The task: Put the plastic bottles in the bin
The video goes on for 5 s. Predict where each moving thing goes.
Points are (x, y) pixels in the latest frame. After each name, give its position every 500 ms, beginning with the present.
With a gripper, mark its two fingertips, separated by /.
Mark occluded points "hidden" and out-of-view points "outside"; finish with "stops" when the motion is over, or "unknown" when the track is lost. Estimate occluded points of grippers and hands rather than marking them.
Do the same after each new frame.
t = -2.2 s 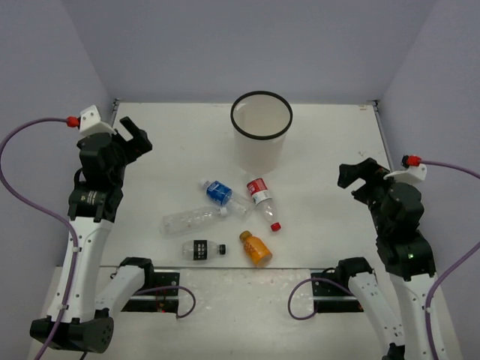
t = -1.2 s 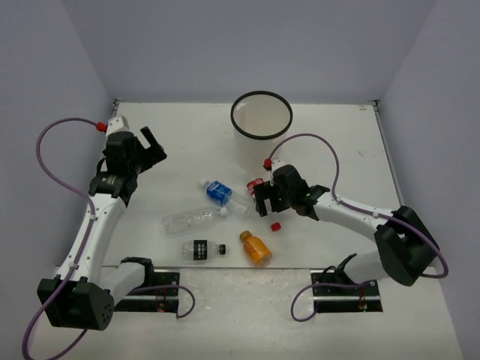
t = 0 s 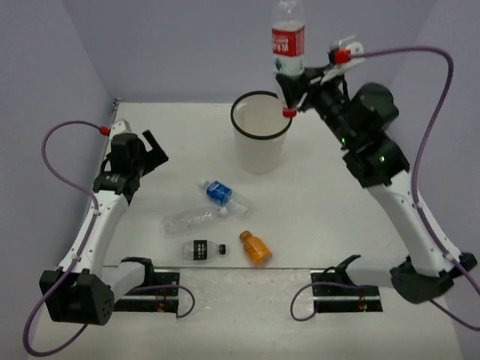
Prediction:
red-label plastic bottle: (289, 49) (255, 87) (260, 121) (268, 133) (267, 134) (267, 134) (268, 133) (267, 134) (268, 130) (269, 124) (269, 124)
blue-label plastic bottle: (227, 198) (227, 198) (228, 198) (227, 201) (221, 188) (212, 158) (210, 118) (239, 91) (261, 121) (267, 140) (268, 139)
robot's left gripper: (139, 166)/(163, 152) (168, 174)/(191, 163) (190, 183)/(213, 174) (202, 195)/(223, 186) (212, 191)/(224, 184) (211, 165)/(223, 158) (176, 92)/(193, 87) (232, 53)/(249, 56) (254, 72)/(279, 84) (228, 73)/(258, 81) (181, 149)/(210, 148)
robot's right gripper: (280, 75)/(294, 69) (253, 103)/(264, 100) (260, 99)/(286, 93) (311, 145)/(340, 147) (325, 165)/(354, 170) (324, 174)/(351, 179) (319, 178)/(345, 182) (296, 189)/(320, 187) (288, 196)/(311, 192) (272, 213)/(292, 203) (249, 242)/(268, 227)

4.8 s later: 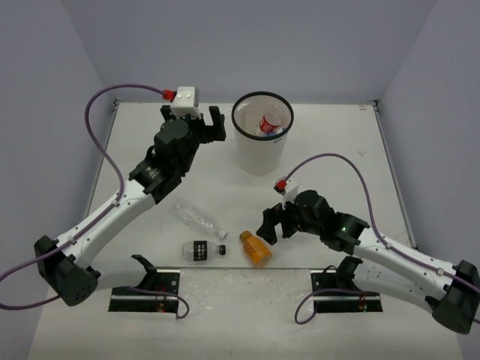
small orange bottle: (256, 248) (256, 248) (256, 249) (251, 230) (259, 118) (256, 119) (253, 133) stops
clear unlabelled bottle: (198, 218) (197, 220) (197, 220) (197, 219) (197, 220) (197, 219) (197, 219) (197, 219) (198, 214) (201, 201) (219, 131)
robot's left gripper: (192, 114)/(223, 115) (170, 172)/(198, 168) (165, 185)/(192, 179) (163, 191)/(190, 183) (164, 202)/(189, 191) (165, 208)/(190, 196) (166, 214)/(189, 201) (169, 219)/(192, 205) (176, 224)/(195, 211) (185, 206)/(198, 196) (208, 105)/(225, 99)
robot's right gripper: (257, 232)/(276, 218) (242, 252)/(261, 237) (246, 248)/(259, 240) (238, 224)/(252, 216) (256, 101)/(274, 98) (250, 95)/(270, 92) (260, 99)/(290, 96) (307, 146)/(336, 153) (317, 173)/(343, 183) (317, 176)/(343, 186) (319, 179)/(344, 188)

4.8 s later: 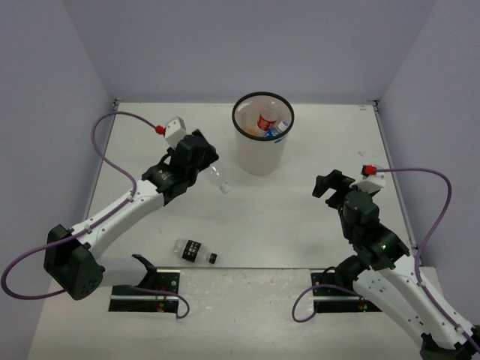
clear unlabelled bottle: (210, 163) (236, 69) (253, 105) (267, 128) (270, 132) stops
small black-label bottle: (194, 251) (194, 254) (194, 256) (193, 257) (193, 257) (193, 257) (197, 249) (223, 185) (261, 91) (253, 115) (249, 126)
robot's left gripper: (198, 157)/(213, 148) (228, 58)/(248, 60) (256, 87)/(273, 92) (244, 74)/(271, 82) (168, 130)/(198, 126) (129, 172)/(154, 157) (128, 176)/(152, 159) (134, 173)/(158, 158) (140, 164)/(164, 151) stops
robot's right gripper: (319, 176)/(345, 186) (317, 181)/(343, 190) (318, 182)/(344, 190) (314, 184)/(341, 190) (247, 213)/(267, 193) (177, 262)/(182, 233) (182, 268)/(187, 247) (191, 196)/(199, 184) (252, 77)/(267, 72) (238, 111)/(261, 105) (263, 92)/(292, 89)

